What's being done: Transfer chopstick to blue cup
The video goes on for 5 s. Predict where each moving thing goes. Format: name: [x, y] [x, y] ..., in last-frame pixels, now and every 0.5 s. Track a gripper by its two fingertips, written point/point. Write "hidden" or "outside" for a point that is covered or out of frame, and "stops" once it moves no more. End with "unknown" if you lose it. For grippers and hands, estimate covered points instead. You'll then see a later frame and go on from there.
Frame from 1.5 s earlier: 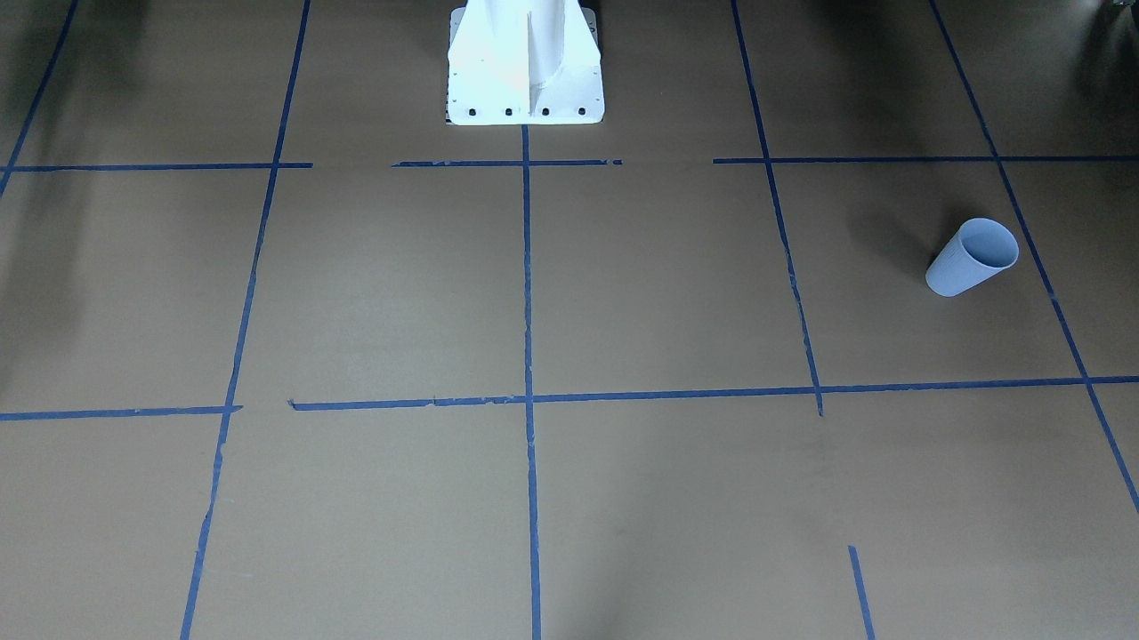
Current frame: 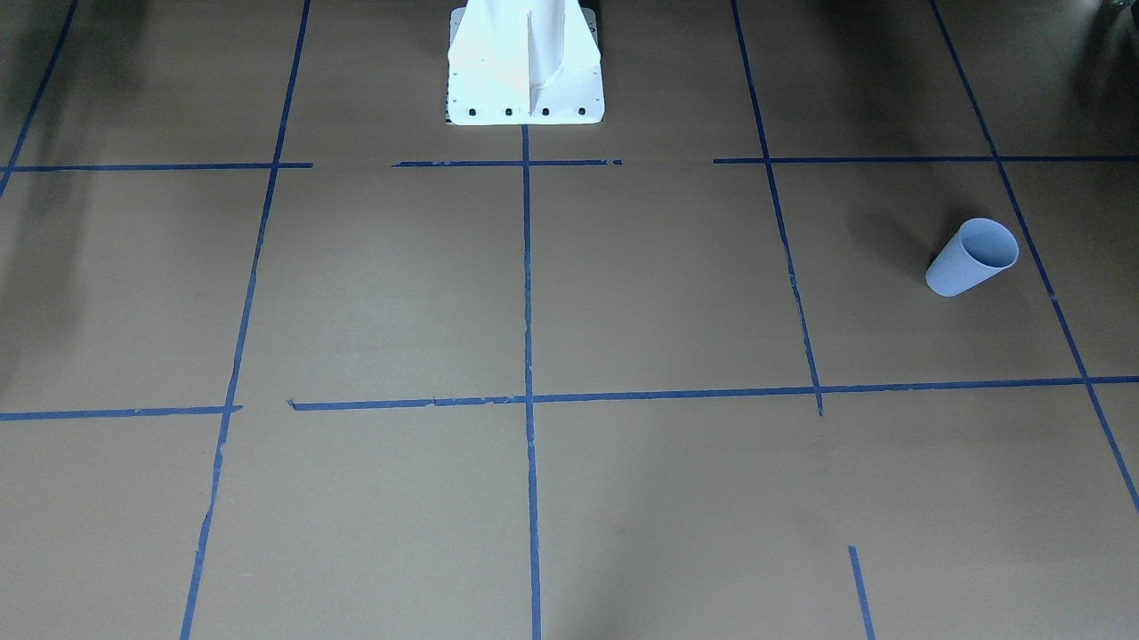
blue cup: [972, 256] [972, 256] [972, 256] [948, 255] [841, 252] [734, 248] [652, 251] [580, 256] [523, 260] stops
robot's left gripper: outside [1117, 224]/[1054, 216] [1056, 250]/[997, 240] [1022, 261]/[978, 255] [970, 261]/[967, 260] [806, 259]/[804, 259] [600, 247]/[598, 247] [559, 260]/[556, 260] [551, 256]/[547, 257] [560, 246]/[523, 246] [603, 229]/[538, 224]

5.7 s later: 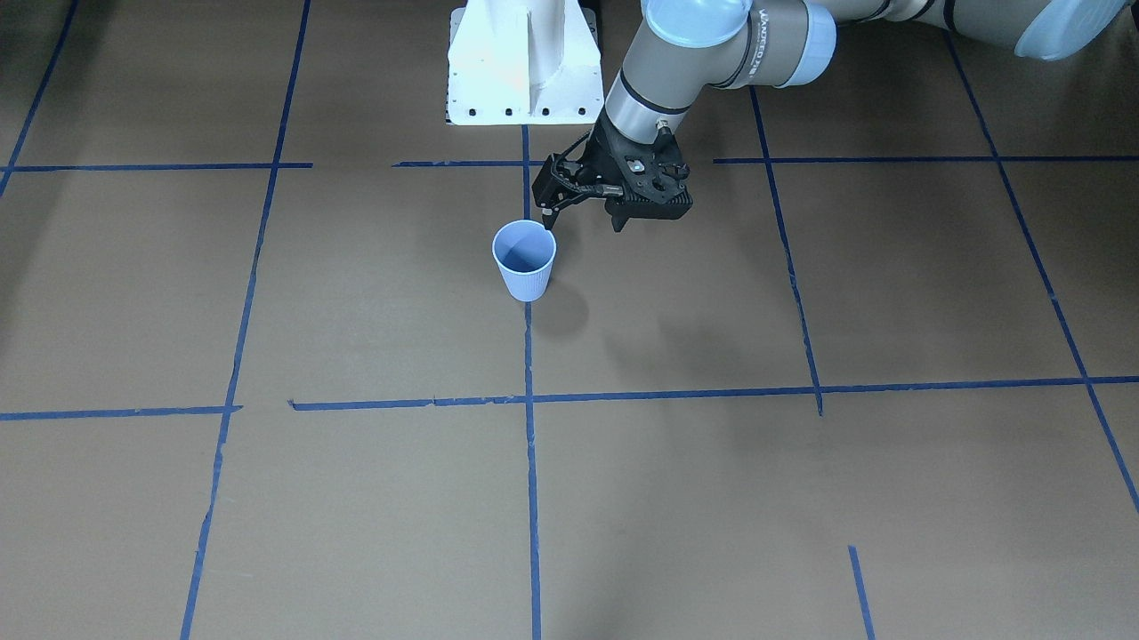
pink chopstick: hidden hidden hidden hidden hidden hidden hidden hidden [101, 177] [262, 173] [422, 170]
robot's left gripper: [613, 227]/[549, 225] [614, 228]/[551, 225] [613, 228]/[550, 225] [621, 221]/[557, 217] [687, 215]/[623, 209] [698, 219]/[634, 215] [724, 226]/[661, 224] [750, 232]/[688, 234] [775, 239]/[714, 243] [796, 248]/[734, 252] [799, 249]/[738, 254]
robot's right gripper: outside outside outside outside outside outside outside outside [36, 88]/[34, 89] [302, 94]/[297, 95] [423, 114]/[418, 114]

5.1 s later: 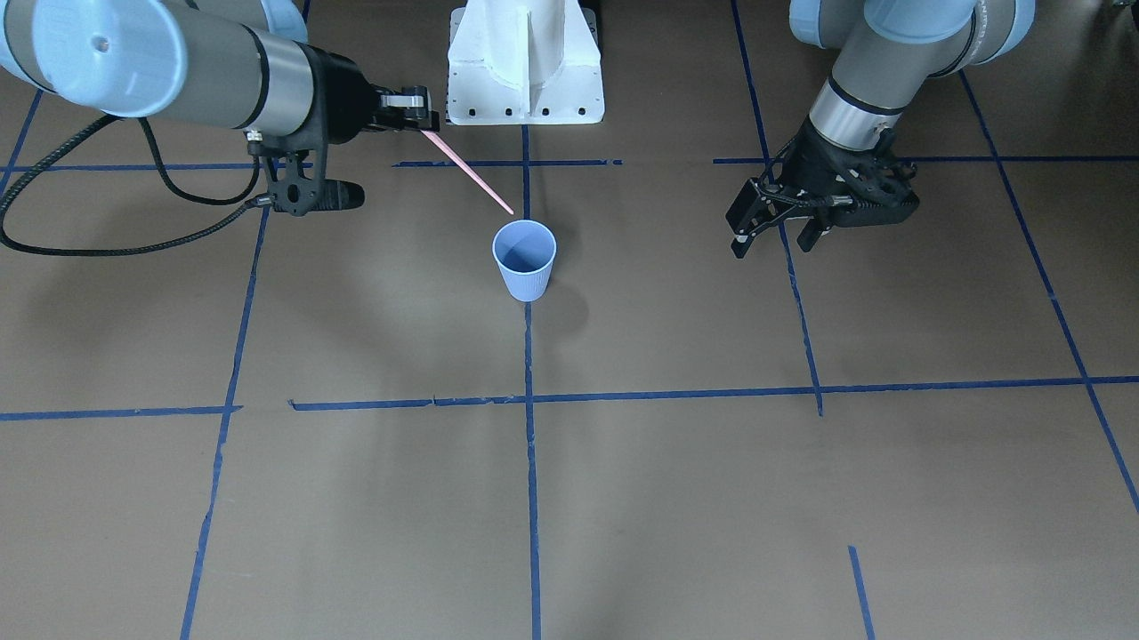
pink chopstick: [466, 169] [476, 202] [486, 234] [491, 251] stops
robot's left gripper: [799, 249]/[738, 254] [798, 249]/[737, 254] [798, 248]/[736, 253] [797, 247]/[736, 252] [817, 250]/[755, 254] [907, 260]/[839, 256] [1018, 271]/[944, 262] outside/[1095, 263] outside outside outside
robot's right gripper: [435, 121]/[429, 122] [453, 158]/[447, 158] [470, 188]/[462, 188] [503, 190]/[451, 197] [403, 222]/[347, 232] [140, 285]/[94, 298] outside outside outside outside outside

